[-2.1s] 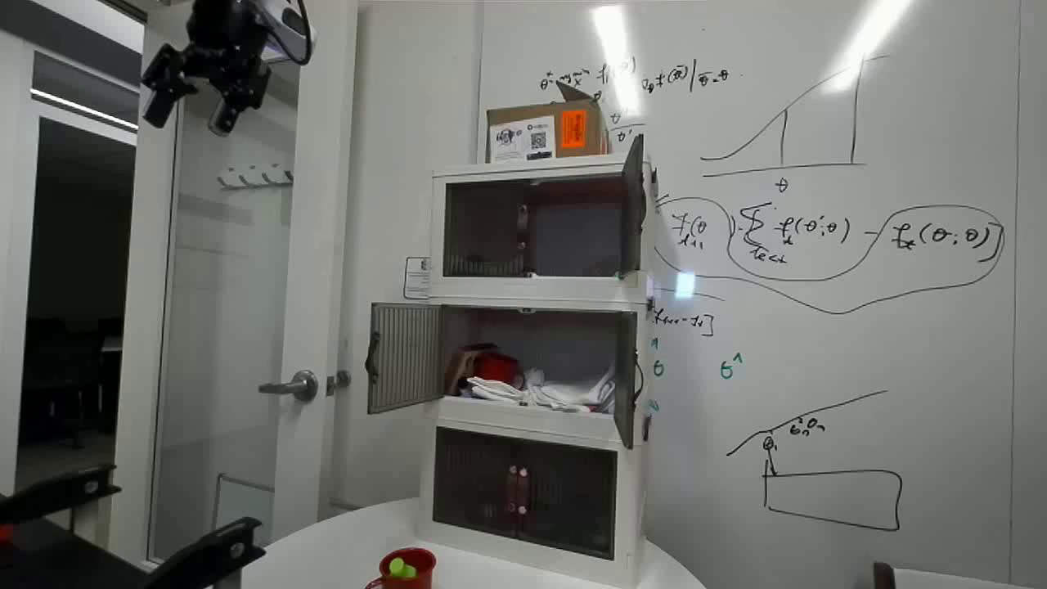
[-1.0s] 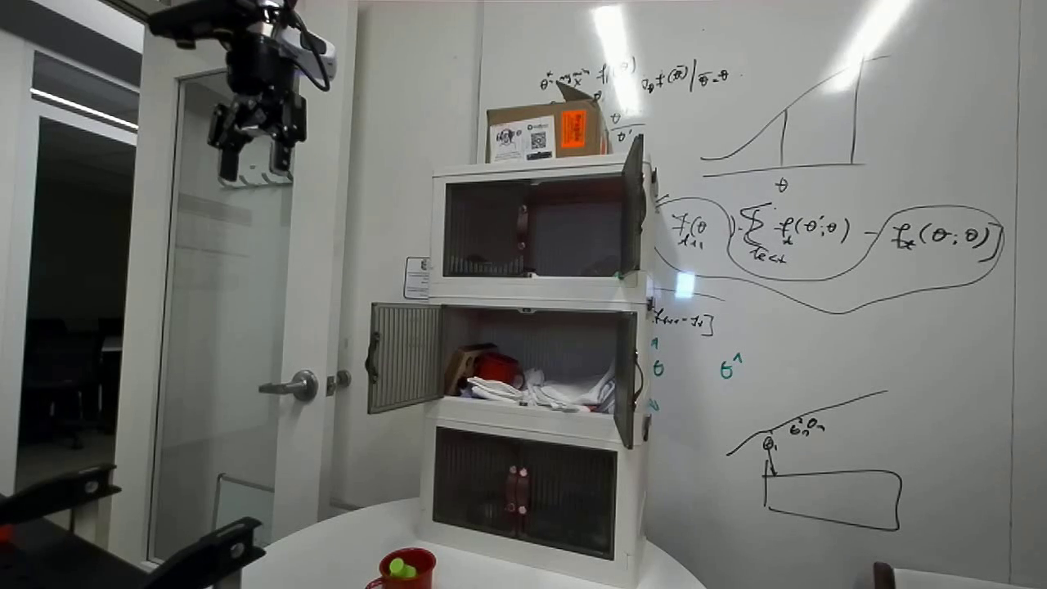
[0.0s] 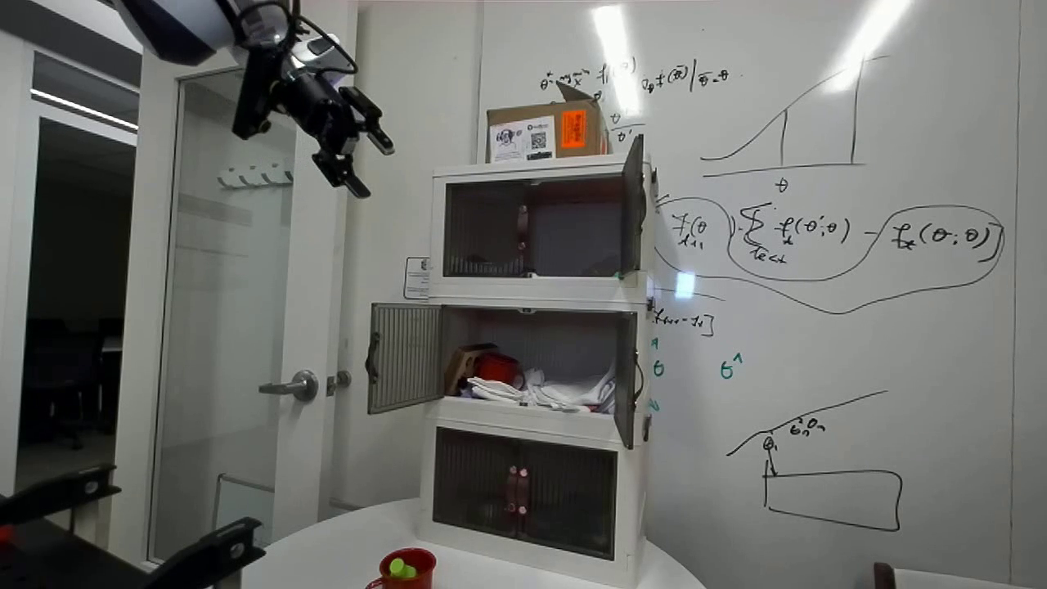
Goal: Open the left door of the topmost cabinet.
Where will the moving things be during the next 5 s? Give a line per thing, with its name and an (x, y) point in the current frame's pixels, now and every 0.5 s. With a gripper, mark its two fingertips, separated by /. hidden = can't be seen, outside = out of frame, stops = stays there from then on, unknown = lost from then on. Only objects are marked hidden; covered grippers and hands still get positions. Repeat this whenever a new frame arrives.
gripper: (393, 154)/(371, 195) (452, 145)/(442, 188) (470, 134)/(474, 178) (465, 137)/(472, 177) (468, 139)/(475, 179) (495, 150)/(495, 186) (528, 177)/(519, 204) (538, 202)/(528, 225) (515, 208)/(504, 230) (527, 205)/(517, 226) (537, 212)/(529, 231)

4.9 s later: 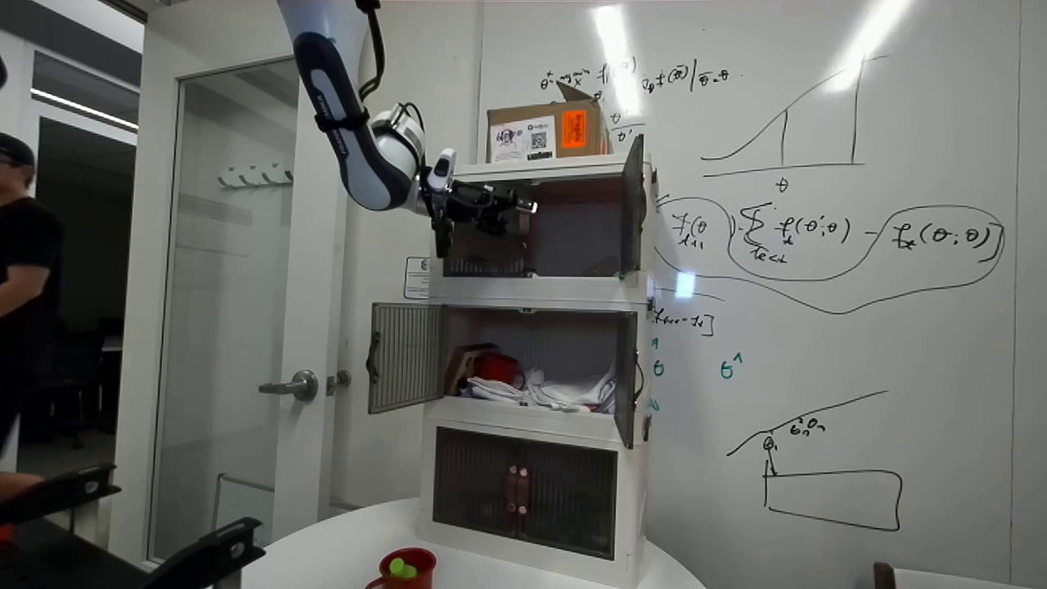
dark translucent cabinet door: (486, 229) (486, 229) (484, 227) (480, 226) (473, 224) (461, 221) stops
gripper: (536, 209)/(527, 230) (533, 221)/(528, 230) (523, 229)/(523, 229) (513, 227)/(512, 228) (497, 223)/(497, 224) (474, 217)/(474, 217) (466, 215)/(467, 216) (456, 196)/(469, 207) (421, 187)/(454, 203) stops

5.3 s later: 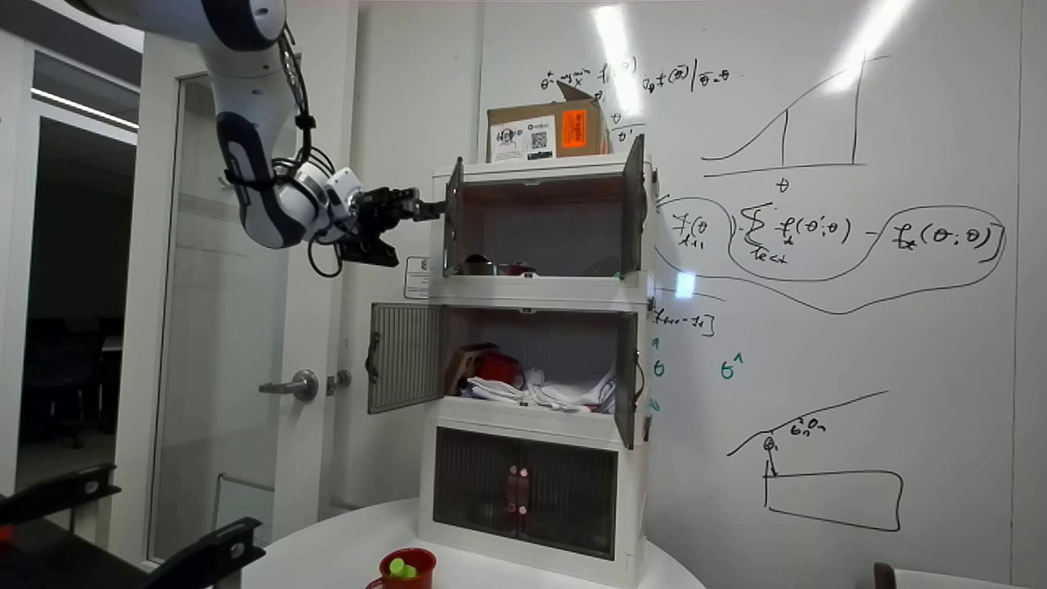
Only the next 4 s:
dark translucent cabinet door: (453, 219) (445, 218) (438, 218) stops
gripper: (422, 193)/(451, 203) (416, 190)/(435, 202) (417, 150)/(421, 167) (436, 140)/(422, 156) (459, 109)/(439, 125) (512, 64)/(496, 92) (534, 122)/(518, 152) (552, 167)/(525, 192) (526, 230)/(506, 234)

